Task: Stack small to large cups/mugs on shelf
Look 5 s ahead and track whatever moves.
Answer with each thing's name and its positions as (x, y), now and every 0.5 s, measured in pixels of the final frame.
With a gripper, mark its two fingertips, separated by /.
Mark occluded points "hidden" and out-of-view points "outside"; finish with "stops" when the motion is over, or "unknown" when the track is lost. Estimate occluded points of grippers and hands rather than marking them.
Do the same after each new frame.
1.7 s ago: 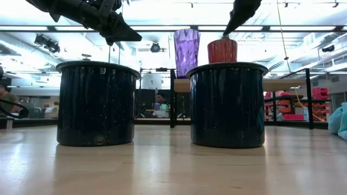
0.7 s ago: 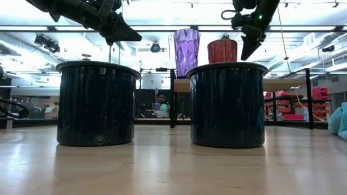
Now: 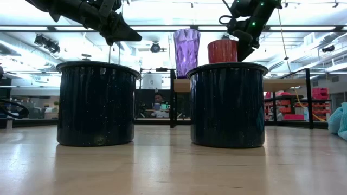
red mug: (222, 60) (222, 60) (222, 60) (222, 60) (222, 60) (222, 60) (221, 60) (219, 60) (216, 60) stops
robot's right gripper: (234, 63)/(237, 64) (232, 62)/(234, 62) (242, 66)/(244, 66) (244, 69)/(245, 69) (246, 65)/(245, 66) (241, 71)/(241, 72) (237, 70)/(237, 71) (232, 70)/(232, 71) (229, 72)/(229, 73) (230, 70)/(230, 71) (234, 65)/(235, 66)

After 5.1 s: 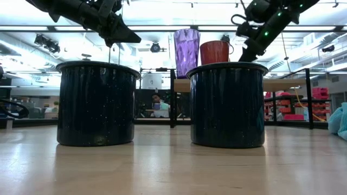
robot's right gripper: (235, 69)/(237, 69) (229, 70)/(231, 69) (227, 67)/(228, 66) (235, 61)/(237, 61) (236, 54)/(236, 58) (234, 31)/(231, 38) (230, 35)/(222, 44) (256, 26)/(235, 39) (268, 45)/(237, 54) (267, 82)/(240, 84) (248, 91)/(241, 91)

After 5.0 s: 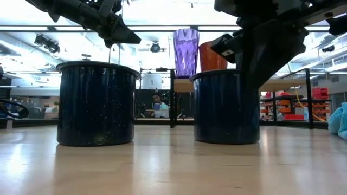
dark blue enamel mug: (226, 106) (245, 95) (248, 67) (254, 62) (254, 55) (250, 52) (252, 60) (245, 64) (241, 69) stops
robot's right gripper: (248, 91)/(241, 91) (257, 75)/(255, 76) (255, 53)/(254, 53) (262, 48)/(261, 48) (255, 49)/(255, 49) (250, 43)/(250, 44) (250, 54)/(250, 54) (242, 57)/(241, 57) (235, 65)/(235, 65) (234, 65)/(234, 65) (235, 62)/(235, 62)

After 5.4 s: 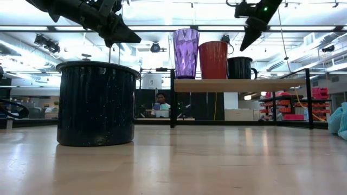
robot's right gripper: (241, 51)/(242, 50) (257, 55)/(258, 54) (256, 67)/(258, 66) (251, 66)/(253, 65) (249, 65)/(251, 64) (245, 63)/(247, 63) (246, 64)/(248, 64) (252, 66)/(254, 65) (251, 73)/(252, 73) (251, 77)/(252, 77) (250, 76)/(252, 76)

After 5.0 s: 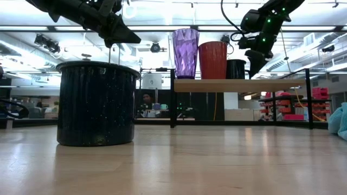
dark blue enamel mug: (97, 103) (97, 103) (97, 103) (97, 103) (105, 103) (113, 103) (128, 103) (146, 103) (158, 104) (185, 105) (216, 106)
robot's left gripper: (140, 41)/(140, 41) (140, 41)/(140, 41) (119, 56)/(119, 55) (94, 60)/(92, 53) (75, 75)/(74, 68) (66, 88)/(66, 83) (97, 88)/(95, 83) (103, 95)/(101, 91) (102, 95)/(99, 90) (142, 100)/(142, 97) (180, 97)/(181, 95)
robot's right gripper: (250, 76)/(252, 76) (259, 73)/(260, 73) (258, 50)/(259, 52) (257, 30)/(256, 33) (257, 12)/(255, 16) (258, 10)/(256, 14) stops

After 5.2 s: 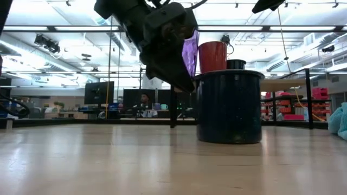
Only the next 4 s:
dark blue enamel mug: (229, 106) (230, 106) (230, 106) (230, 106) (230, 106) (235, 106) (241, 105) (247, 105) (247, 105)
robot's left gripper: (190, 91)/(192, 90) (200, 83)/(201, 82) (185, 60)/(185, 60) (162, 43)/(162, 43) (152, 35)/(152, 35) (147, 37)/(147, 36) (145, 39)/(145, 38) stops
robot's right gripper: (257, 9)/(254, 12) (257, 18)/(255, 21) (245, 53)/(241, 56) (219, 75)/(215, 78) (207, 94)/(203, 96) (231, 104)/(226, 106) (261, 109)/(253, 112) (284, 96)/(272, 100) (283, 92)/(260, 97)

